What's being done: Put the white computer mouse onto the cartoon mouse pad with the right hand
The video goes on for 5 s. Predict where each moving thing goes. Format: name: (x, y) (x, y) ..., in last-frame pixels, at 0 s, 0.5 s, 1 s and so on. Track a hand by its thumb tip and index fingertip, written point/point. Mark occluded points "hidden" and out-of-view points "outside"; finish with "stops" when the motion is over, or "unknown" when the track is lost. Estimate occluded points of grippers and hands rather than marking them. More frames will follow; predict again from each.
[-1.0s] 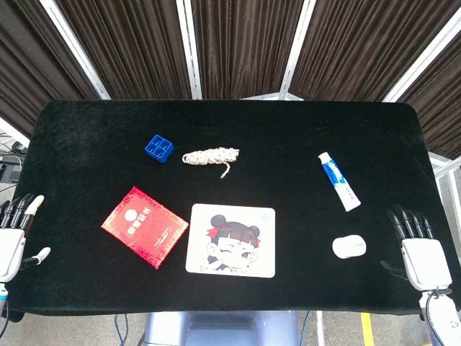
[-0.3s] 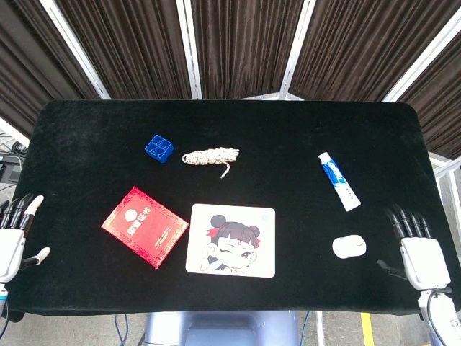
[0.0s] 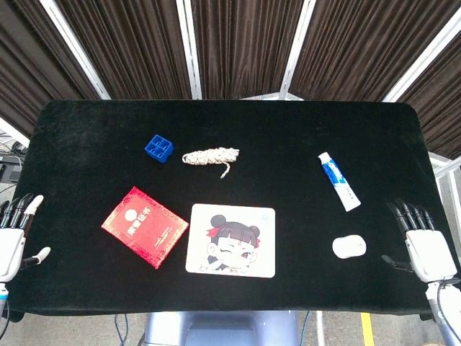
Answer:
white computer mouse: (349, 247) (349, 247) (349, 247) (349, 247) (349, 247) (349, 247) (348, 247) (343, 242) (313, 237) (272, 233) (247, 234)
right robot hand: (382, 257)/(388, 204) (386, 257)/(390, 204) (374, 265)/(368, 216) (361, 266)/(353, 226) (351, 264)/(344, 232) (347, 260)/(341, 232) (345, 259)/(341, 233) (340, 254)/(337, 230) (312, 250)/(304, 224) (276, 245)/(260, 222) (255, 244)/(235, 225)

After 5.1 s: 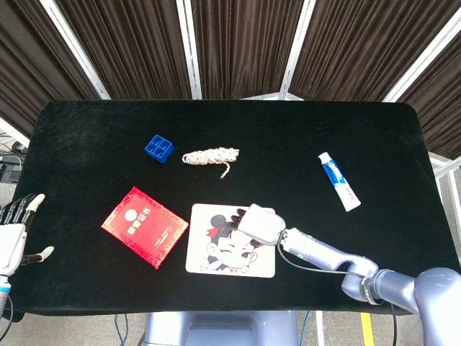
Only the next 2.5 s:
white computer mouse: (243, 234) (233, 244) stops
right robot hand: (251, 244)/(231, 226) (243, 259)/(219, 247) (243, 257)/(221, 245) (243, 257)/(224, 242) (263, 250)/(249, 228) (313, 230)/(303, 193)

